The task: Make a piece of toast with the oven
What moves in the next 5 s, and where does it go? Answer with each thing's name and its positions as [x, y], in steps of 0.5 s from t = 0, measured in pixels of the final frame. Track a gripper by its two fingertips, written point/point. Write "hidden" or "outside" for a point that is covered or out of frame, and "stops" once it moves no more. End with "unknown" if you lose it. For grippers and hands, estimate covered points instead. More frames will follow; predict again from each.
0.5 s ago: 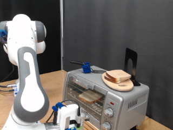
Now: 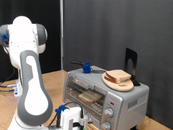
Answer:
gripper: outside/[92, 123] outside/[93, 123] outside/[97, 122] outside/[98, 126] outside/[101, 123] outside/[103, 122] outside/[105, 119] outside/[106, 119] outside/[106, 122] [105, 128]/[106, 126] [106, 128]/[106, 126]

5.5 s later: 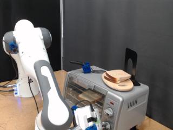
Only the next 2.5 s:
gripper: [106, 128]/[105, 125] [106, 127]/[105, 125] [106, 127]/[105, 125] [106, 128]/[105, 125] [107, 128]/[105, 120] outside/[97, 115]

